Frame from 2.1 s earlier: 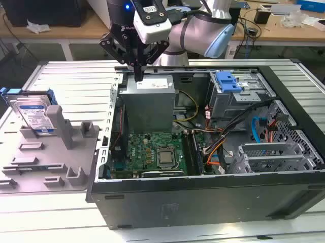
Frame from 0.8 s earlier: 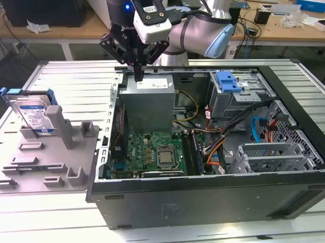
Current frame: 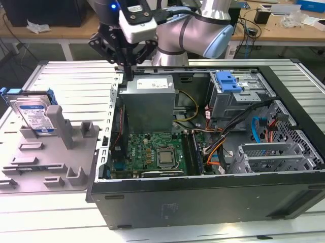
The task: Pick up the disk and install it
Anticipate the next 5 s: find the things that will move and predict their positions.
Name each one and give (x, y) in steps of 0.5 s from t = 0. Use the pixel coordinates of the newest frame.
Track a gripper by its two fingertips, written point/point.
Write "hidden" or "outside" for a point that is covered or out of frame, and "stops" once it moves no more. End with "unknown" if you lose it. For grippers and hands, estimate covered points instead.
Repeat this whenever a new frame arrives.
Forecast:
gripper: (132, 81)/(132, 81) (123, 81)/(123, 81) (114, 80)/(114, 80) (107, 79)/(107, 79) (98, 79)/(97, 79) (82, 79)/(82, 79) (66, 80)/(66, 80) (50, 81)/(50, 81) (34, 81)/(34, 81) (25, 81)/(24, 81) (17, 81)/(16, 81)

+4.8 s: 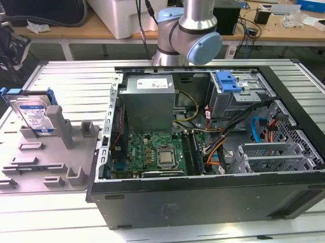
gripper: (18, 81)/(18, 81) (17, 81)/(16, 81) (16, 81)/(16, 81) (16, 81)/(16, 81) (16, 81)/(16, 81) (16, 81)/(15, 81) (15, 81)/(15, 81) (13, 81)/(13, 81) (13, 82)/(13, 81) (16, 82)/(10, 81) (19, 82)/(7, 81)

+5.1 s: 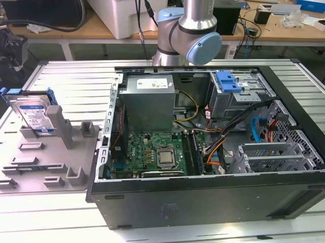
gripper: (20, 82)/(5, 81) (20, 82)/(5, 81) (20, 81)/(4, 82) (20, 81)/(3, 83) (20, 81)/(3, 83) (20, 81)/(3, 84) (19, 80)/(2, 85) (19, 80)/(3, 86) stops

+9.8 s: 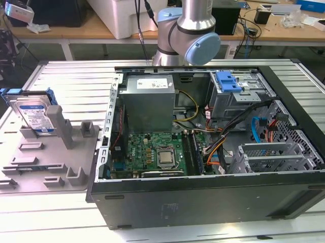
gripper: (14, 82)/(7, 90) (15, 83)/(9, 92) (16, 85)/(10, 94) (16, 86)/(11, 94) (17, 86)/(11, 95) (16, 87)/(11, 95) (17, 88)/(11, 96) (17, 88)/(12, 97) stops

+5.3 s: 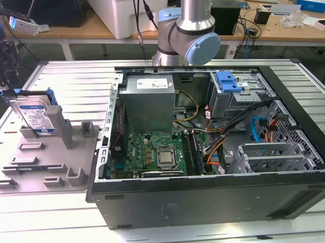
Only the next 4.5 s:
gripper: (18, 90)/(13, 99) (19, 91)/(13, 100) (19, 92)/(13, 101) (19, 93)/(14, 102) (20, 94)/(14, 103) (20, 96)/(15, 105) (21, 97)/(16, 106) (22, 98)/(16, 107) stops

